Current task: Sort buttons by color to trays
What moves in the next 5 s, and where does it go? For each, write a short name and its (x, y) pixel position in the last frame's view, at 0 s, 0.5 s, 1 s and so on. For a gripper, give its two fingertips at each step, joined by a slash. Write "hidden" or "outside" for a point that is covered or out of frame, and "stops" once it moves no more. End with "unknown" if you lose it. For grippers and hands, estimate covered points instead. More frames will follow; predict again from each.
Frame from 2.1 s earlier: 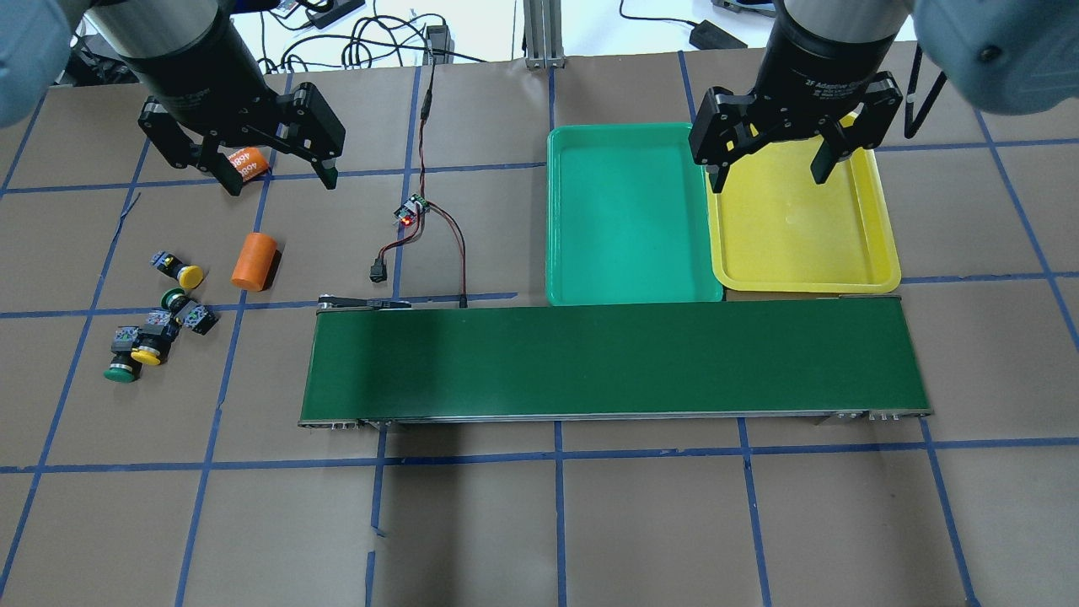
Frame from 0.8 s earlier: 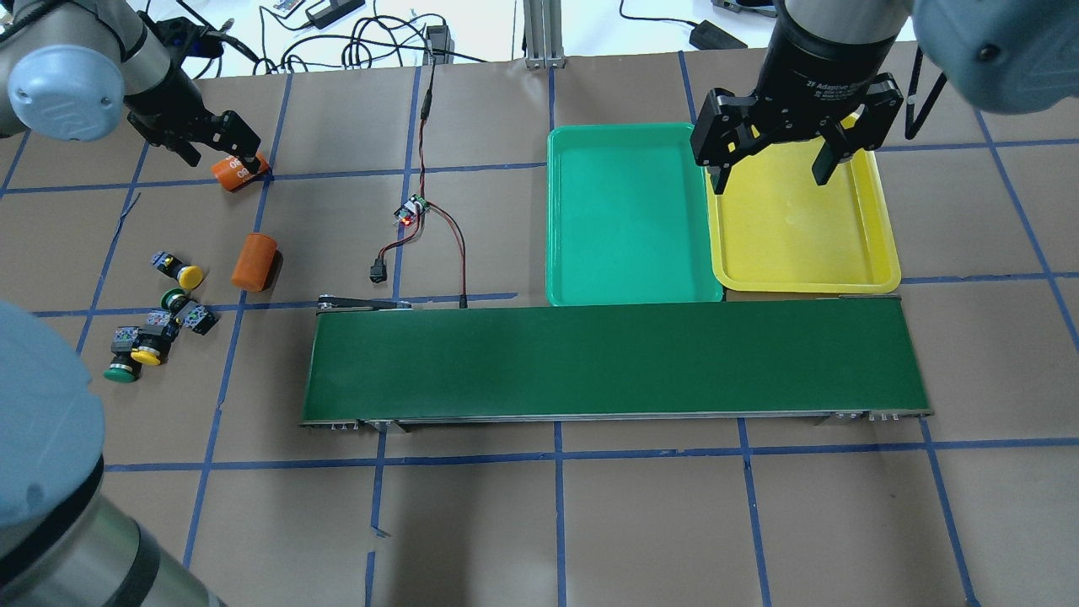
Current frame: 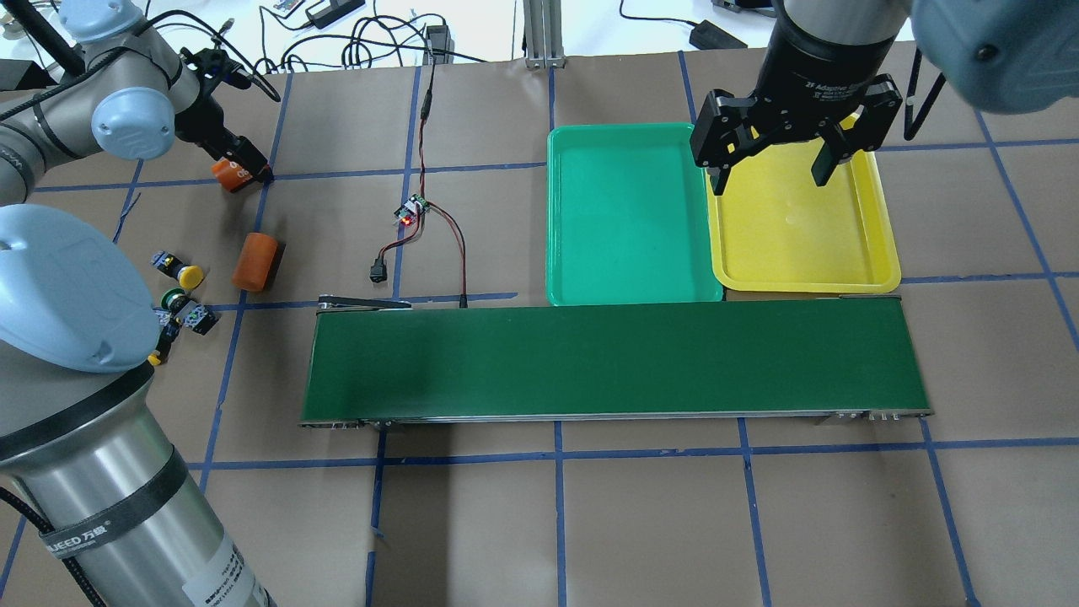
orange cylinder labeled 4680: (241, 167) (241, 167) (242, 168) (246, 172) (252, 180) (316, 227) (362, 310) (369, 334) (375, 356) (390, 364) (404, 365)
robot's left gripper: (221, 157)/(261, 177) (221, 153)/(259, 174) (223, 159)/(256, 184) (227, 163)/(254, 186) (236, 180)/(260, 188) (302, 226)/(325, 241) (352, 305)/(369, 331) (362, 347)/(379, 375) (335, 300)/(367, 349) (227, 263)/(269, 297) (144, 196)/(190, 220)

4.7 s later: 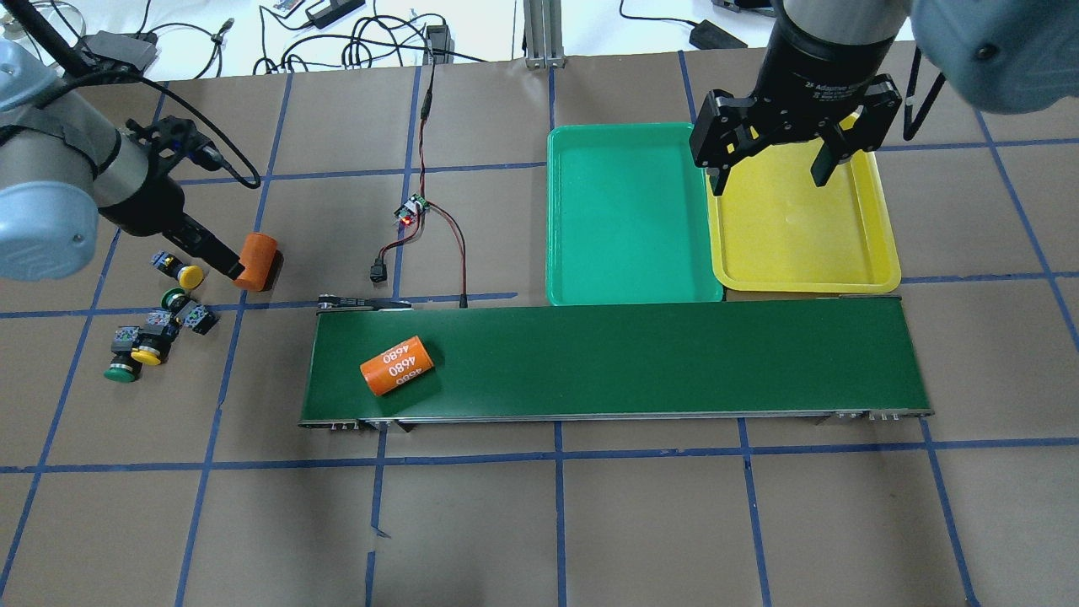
orange cylinder labeled 4680: (396, 366) (408, 364) (421, 363) (433, 363) (445, 363) (458, 362) (470, 362) (482, 361) (494, 360) (507, 360) (519, 359)
yellow push button: (179, 270) (179, 270) (179, 270) (181, 271) (183, 273) (193, 267) (208, 257) (224, 248) (311, 290) (364, 318) (391, 347)
robot's left gripper: (190, 239)/(234, 268) (134, 195)/(180, 215) (148, 221)/(191, 237) (160, 245)/(202, 261) (167, 259)/(208, 274) (169, 276)/(209, 290) (162, 270)/(197, 281) (203, 257)/(248, 261) (308, 318)/(360, 313) (358, 346)/(412, 340) (293, 298)/(357, 291)

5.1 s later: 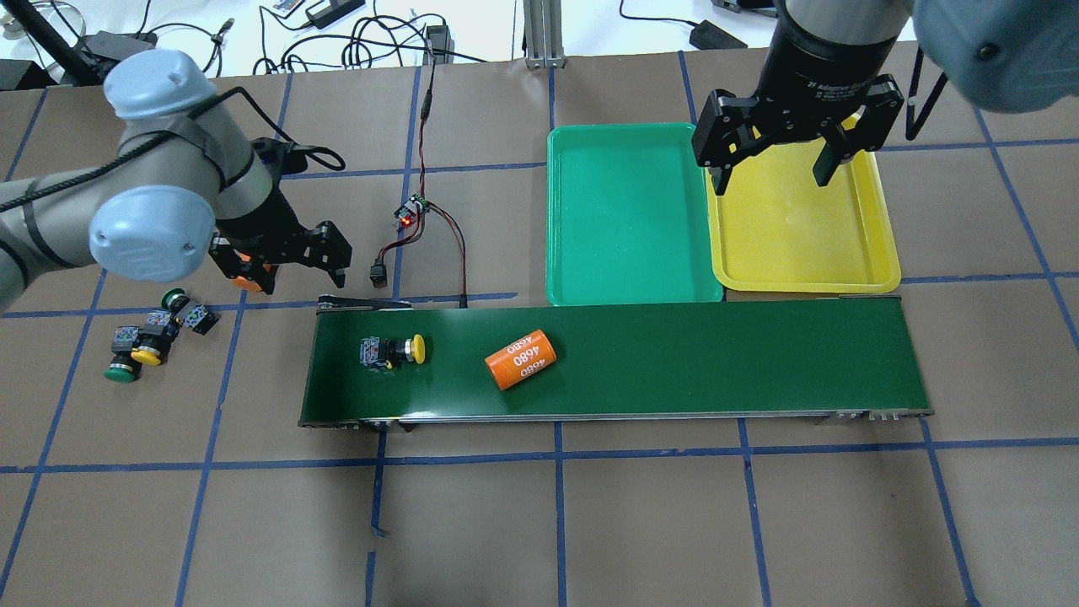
orange cylinder labeled 4680: (521, 359) (535, 359) (547, 357) (558, 355) (570, 353) (584, 352) (597, 351) (606, 351) (623, 351) (638, 350) (647, 349)
plain orange cylinder: (255, 261) (255, 261) (255, 261) (255, 261) (255, 261) (256, 261) (290, 270) (327, 296) (393, 362) (409, 361) (418, 361)
yellow push button: (393, 351) (407, 351) (420, 351) (432, 351) (445, 351) (459, 351) (473, 351) (481, 351) (496, 349) (511, 349) (521, 349)
robot's left gripper: (274, 287)/(338, 281) (224, 212)/(280, 217) (222, 208)/(268, 221) (222, 236)/(270, 242) (228, 259)/(276, 264) (246, 274)/(273, 276) (268, 263)/(295, 272) (355, 333)/(377, 355) (383, 361)/(402, 385) (364, 321)/(404, 365) (237, 272)/(289, 298)

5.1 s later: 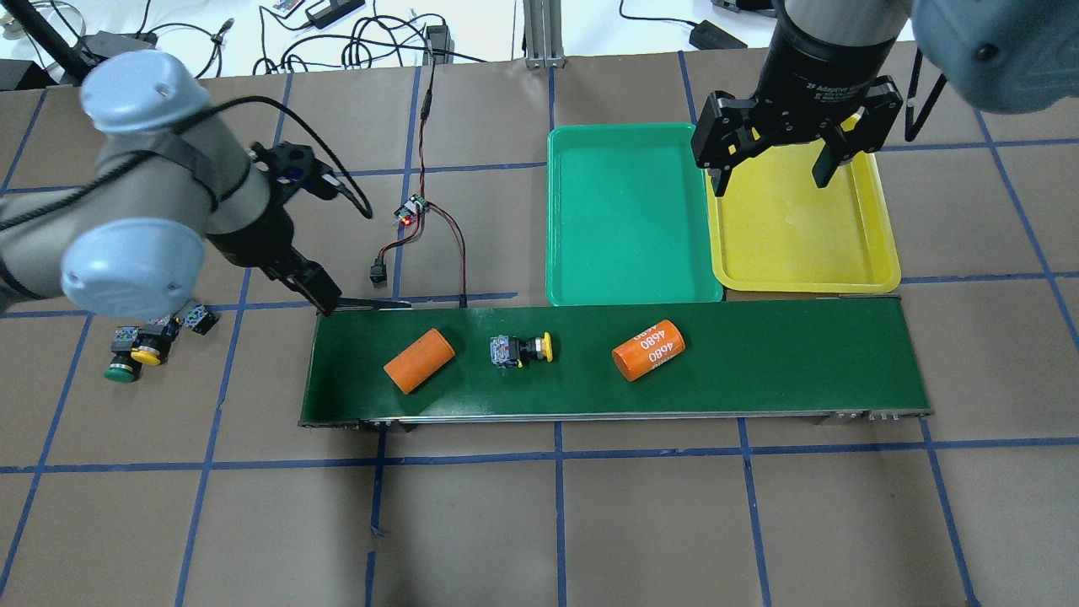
orange cylinder labeled 4680: (647, 349) (666, 349) (677, 349) (691, 348) (705, 347) (719, 347) (732, 346) (746, 346) (758, 346) (773, 344) (788, 344)
plain orange cylinder: (418, 361) (437, 359) (446, 359) (460, 359) (474, 359) (488, 359) (501, 358) (515, 357) (527, 357) (539, 357) (552, 356)
yellow push button: (521, 349) (540, 349) (551, 349) (565, 348) (579, 347) (593, 347) (606, 347) (620, 347) (631, 346) (643, 346) (657, 346)
green push button: (189, 310) (189, 310) (189, 310) (189, 310) (189, 310) (190, 309) (195, 304) (217, 291) (287, 293) (367, 338) (385, 349)
robot's left gripper: (215, 272)/(267, 293) (165, 275)/(217, 286) (141, 281)/(194, 291) (149, 283)/(199, 293) (162, 292)/(209, 304) (170, 311)/(215, 324) (174, 320)/(217, 333) (199, 303)/(242, 309) (282, 309)/(334, 306) (347, 360)/(401, 354) (313, 322)/(378, 313)
robot's right gripper: (718, 189)/(811, 182) (717, 190)/(810, 182) (722, 199)/(817, 191) (728, 197)/(824, 188) (730, 199)/(827, 190) (731, 228)/(831, 219) (730, 268)/(827, 251) (734, 296)/(812, 254) (733, 327)/(784, 268) (732, 350)/(762, 283) (742, 355)/(765, 284)

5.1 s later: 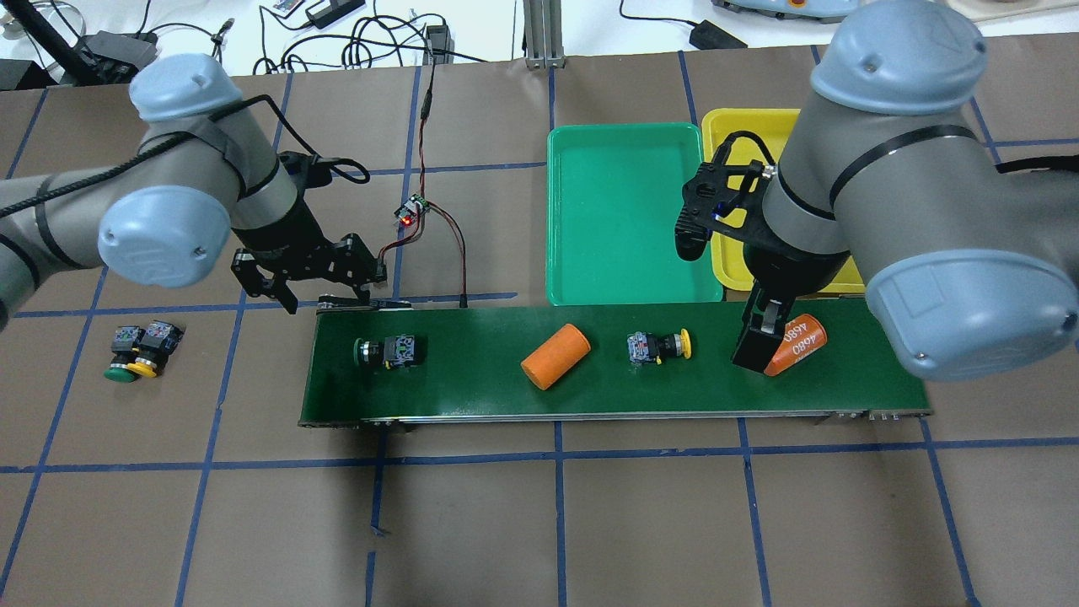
orange cylinder labeled 4680: (791, 344) (802, 344) (812, 344) (825, 344) (838, 344) (852, 343) hidden hidden hidden hidden hidden
plain orange cylinder: (555, 356) (567, 356) (579, 356) (592, 356) (606, 356) (619, 355) (627, 354) (647, 354) (660, 354) (672, 352) (685, 350)
yellow push button: (659, 346) (671, 346) (684, 346) (697, 345) (710, 344) (723, 344) (732, 344) (750, 345) (753, 343) (777, 300) (800, 257)
green push button: (388, 351) (400, 351) (412, 351) (425, 351) (437, 351) (450, 351) (458, 351) (479, 349) (491, 349) (505, 349) (518, 349)
yellow push button: (153, 349) (153, 349) (153, 349) (153, 349) (154, 350) (161, 355) (164, 357) (172, 361) (174, 362) (201, 351) (228, 339)
robot's left gripper: (299, 311)/(365, 302) (201, 280)/(257, 280) (126, 309)/(178, 308) (128, 324)/(177, 321) (143, 329)/(190, 329) (158, 336)/(205, 338) (169, 347)/(218, 352) (170, 338)/(221, 346) (169, 340)/(218, 349) (175, 350)/(218, 359) (193, 345)/(215, 348)
robot's right gripper: (738, 357)/(760, 287) (716, 368)/(731, 302) (719, 346)/(727, 281) (735, 377)/(735, 313) (752, 379)/(751, 317) (755, 381)/(752, 318) (752, 383)/(749, 326) (758, 374)/(755, 333) (759, 352)/(758, 330) (772, 265)/(772, 244) (809, 237)/(810, 217)

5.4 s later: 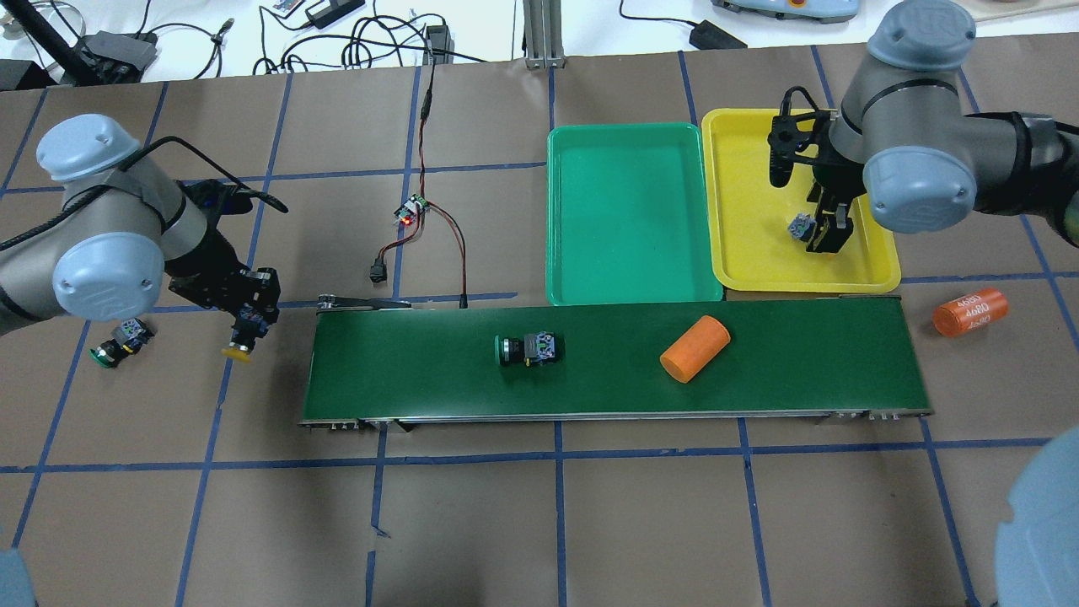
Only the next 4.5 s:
plain orange cylinder: (695, 349) (698, 344) (715, 344) (731, 344) (745, 343) (758, 343) (772, 342) (784, 342) (793, 341) (816, 342)
green push button: (528, 349) (535, 349) (551, 348) (566, 347) (579, 347) (592, 347) (605, 347) (618, 346) (627, 346) (643, 346)
yellow push button: (248, 330) (327, 327) (375, 336) (404, 342) (417, 342) (430, 341) (443, 341) (455, 341) (463, 341) (481, 341)
green push button: (121, 342) (121, 342) (121, 342) (121, 342) (121, 342) (121, 342) (121, 342) (121, 342) (120, 346) (171, 321)
robot's left gripper: (246, 319)/(271, 319) (356, 316)/(384, 312) (348, 313)/(398, 305) (219, 275)/(279, 266) (130, 284)/(182, 293) (120, 318)/(159, 338) (126, 322)/(162, 345) (124, 321)/(160, 344) (124, 332)/(140, 344) (179, 305)/(201, 313)
robot's right gripper: (813, 247)/(814, 205) (807, 272)/(803, 216) (806, 328)/(798, 266) (805, 345)/(796, 282) (794, 353)/(784, 289) (784, 366)/(773, 304) (783, 367)/(772, 305) (782, 368)/(771, 307) stops

